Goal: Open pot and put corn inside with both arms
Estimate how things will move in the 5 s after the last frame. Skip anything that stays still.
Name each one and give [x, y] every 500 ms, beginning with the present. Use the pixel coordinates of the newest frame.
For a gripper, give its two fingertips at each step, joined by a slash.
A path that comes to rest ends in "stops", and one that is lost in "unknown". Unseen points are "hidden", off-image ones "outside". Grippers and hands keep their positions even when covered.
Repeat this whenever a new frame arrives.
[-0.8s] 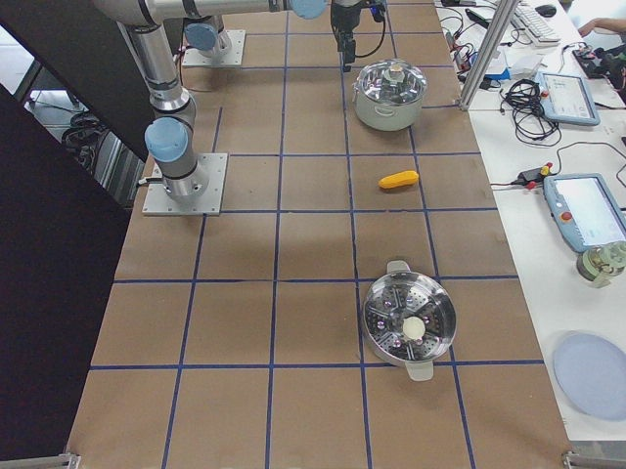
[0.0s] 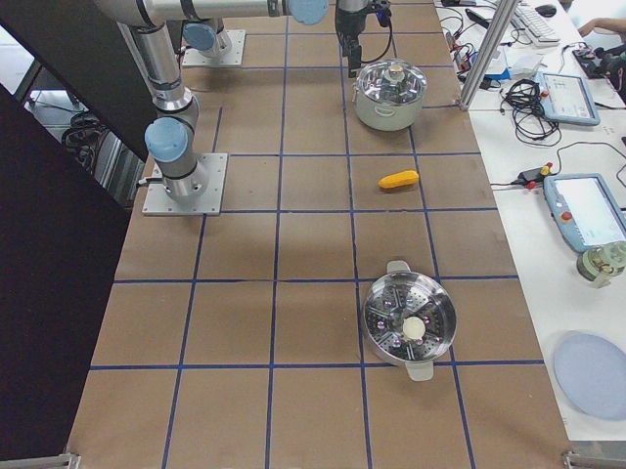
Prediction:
yellow corn cob: [398, 180] [398, 180] [398, 180] [399, 178] [401, 170] [391, 138] [380, 100] [381, 89] [393, 97] stops
glass pot lid: [391, 79] [391, 79] [391, 79] [391, 79] [391, 79] [394, 61] [397, 38] [389, 34] [372, 43] stops
left gripper: [353, 77]/[352, 70] [385, 133]/[383, 123] [396, 164]/[394, 154] [403, 185]/[401, 174] [404, 177]/[402, 167] [394, 145]/[393, 135] [383, 107]/[381, 98] [384, 95]/[383, 86] [395, 102]/[394, 94] [379, 92]/[378, 85] [361, 80]/[360, 73]
right gripper: outside outside outside [396, 72]/[395, 63] [397, 74]/[396, 67] [399, 55]/[398, 49] [401, 31]/[400, 25] [394, 23]/[393, 17] [380, 26]/[379, 18] outside outside

